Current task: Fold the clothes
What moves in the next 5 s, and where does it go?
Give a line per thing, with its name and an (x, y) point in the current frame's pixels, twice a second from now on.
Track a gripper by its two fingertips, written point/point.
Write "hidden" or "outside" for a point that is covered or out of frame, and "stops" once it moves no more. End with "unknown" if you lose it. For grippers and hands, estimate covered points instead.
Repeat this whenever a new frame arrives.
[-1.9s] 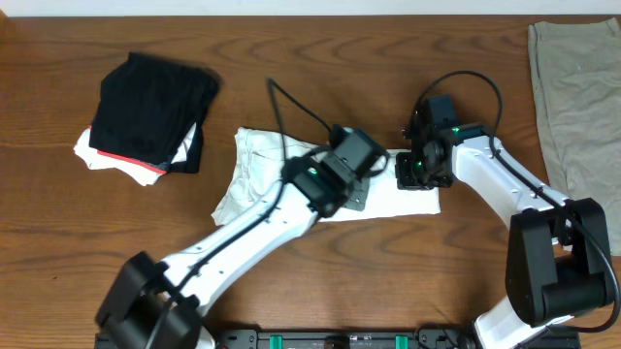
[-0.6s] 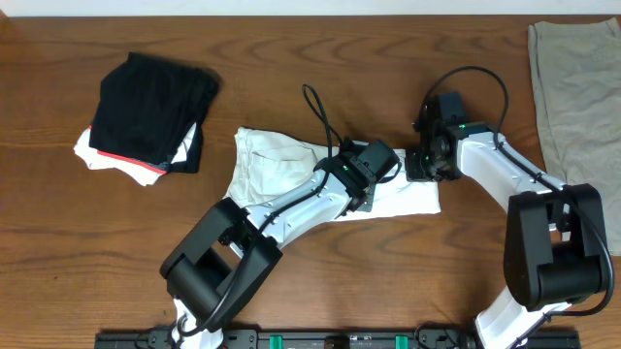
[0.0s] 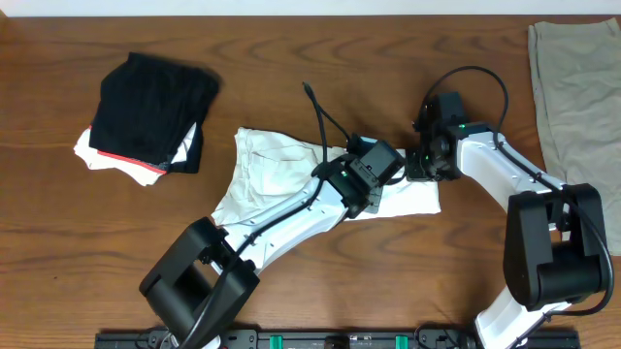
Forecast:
robot's left gripper: (350, 185)/(365, 188) (345, 192)/(359, 195) (343, 191)/(358, 195) (334, 194)/(335, 194) (314, 187)/(316, 188) (303, 188)/(310, 190) (332, 193)/(353, 199) (331, 204)/(353, 211) (327, 197)/(348, 204) (322, 197)/(333, 200) (325, 197)/(326, 198)

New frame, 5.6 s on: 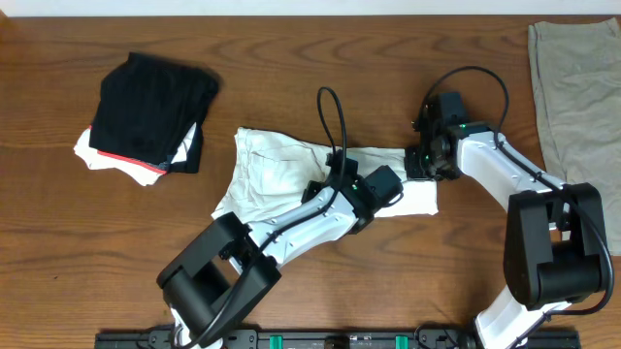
robot's left gripper: (316, 194)/(317, 195) (351, 163)/(379, 168) (332, 160)/(358, 163) (324, 162)/(347, 165) (313, 158)/(322, 159) (304, 159)/(313, 160) (304, 165)/(310, 166) (298, 161)/(299, 161) (283, 168)/(284, 168) (312, 195)/(332, 199) (320, 202)/(343, 207)

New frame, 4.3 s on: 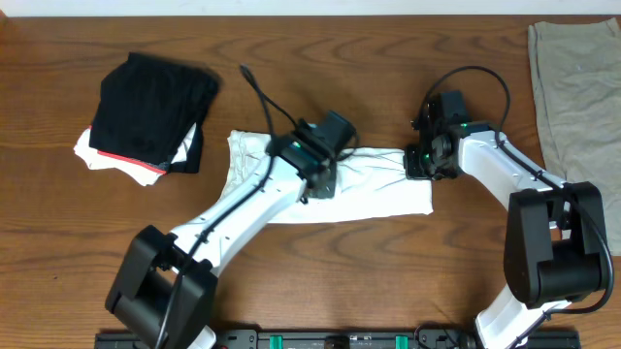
white garment: (313, 183) (313, 183) (313, 183) (313, 183) (313, 183) (313, 183) (313, 183) (313, 183) (318, 184) (326, 184) (326, 184)
robot's left gripper: (303, 182)/(316, 183) (324, 205)/(345, 210) (320, 196)/(344, 200) (312, 197)/(326, 200) (299, 197)/(313, 200) (290, 201)/(304, 205) (283, 191)/(309, 197) (273, 191)/(303, 197) (262, 192)/(293, 197) (209, 187)/(256, 172) (204, 190)/(251, 177)
robot's right gripper: (410, 171)/(413, 171) (410, 171)/(414, 171) (410, 171)/(414, 171) (410, 171)/(414, 171) (410, 171)/(414, 171) (410, 171)/(413, 171) (409, 171)/(414, 171) (409, 171)/(414, 171) (409, 172)/(415, 172) (431, 150)/(469, 151) (444, 179)/(472, 184)

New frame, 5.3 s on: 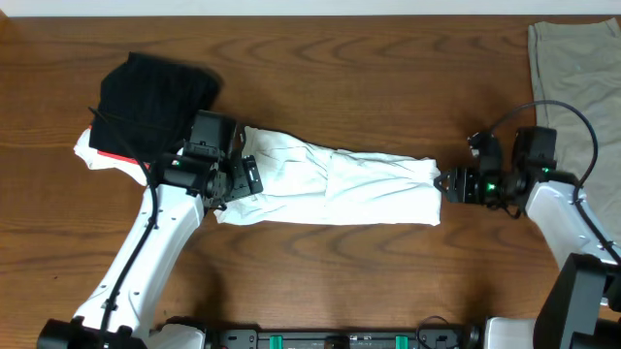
white garment: (326, 184) (326, 184) (325, 184) (325, 184) (324, 184) (351, 190) (405, 187) (417, 183) (399, 187) (389, 191) (383, 192)
robot's left gripper: (205, 191)/(251, 179) (206, 192)/(252, 180) (206, 192)/(252, 180) (206, 192)/(252, 180) (205, 192)/(252, 180) (252, 164)/(284, 158) (258, 165)/(288, 160) (257, 165)/(288, 160) (257, 166)/(288, 161) (253, 169)/(284, 163) (248, 171)/(279, 165)
robot's right gripper: (434, 182)/(457, 183) (426, 186)/(443, 187) (419, 185)/(434, 187) (421, 181)/(444, 186) (423, 179)/(424, 179) (453, 177)/(453, 177) (506, 142)/(506, 142) (478, 126)/(478, 127) (417, 143)/(417, 143) (373, 161)/(373, 161) (354, 169)/(355, 169)

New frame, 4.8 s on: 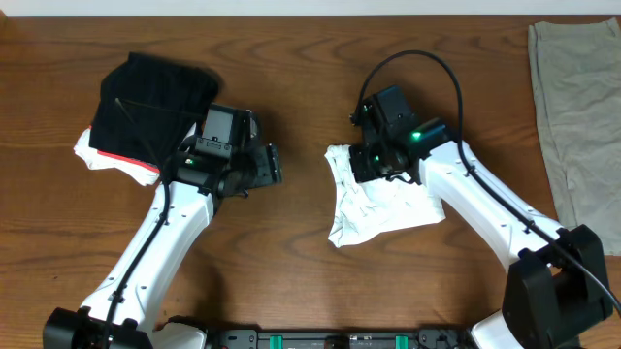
robot's left gripper: (249, 169)/(280, 164) (248, 170)/(279, 165) (298, 167)/(300, 167) (331, 171)/(332, 171) (324, 177)/(324, 177) (324, 146)/(324, 146) (339, 177)/(340, 177) (336, 187)/(337, 187) (324, 166)/(359, 171) (326, 189)/(360, 195) (332, 184)/(366, 189)
robot's right gripper: (357, 166)/(357, 166) (333, 173)/(355, 167) (394, 158)/(395, 158) (415, 149)/(415, 149) (407, 156)/(407, 156) (424, 148)/(424, 148) (425, 185)/(425, 185) (414, 209)/(417, 209) (405, 207)/(425, 208) (421, 177)/(454, 179) (430, 184)/(435, 184)

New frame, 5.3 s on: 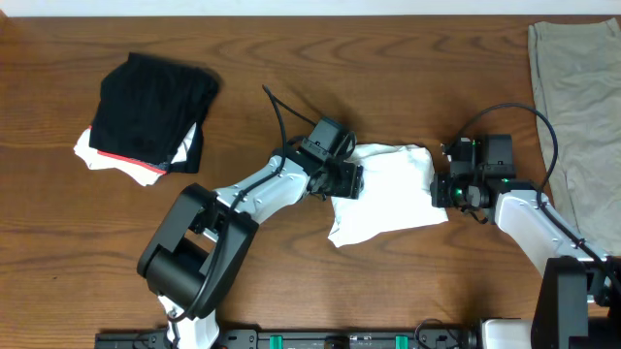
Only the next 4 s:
white garment: (384, 193) (382, 196) (371, 188) (337, 154) (257, 97) (160, 76) (154, 89) stops
robot's left gripper: (337, 184)/(362, 187) (349, 188)/(351, 188) (346, 185)/(348, 185) (319, 146)/(321, 146) (251, 83)/(253, 83) (128, 73)/(130, 72) (125, 121)/(134, 113) (101, 101)/(119, 78) (161, 125)/(161, 125)
robot's right gripper: (432, 187)/(433, 187) (429, 186)/(429, 186) (444, 191)/(451, 192) (464, 187)/(477, 191) (461, 187)/(483, 193) stops

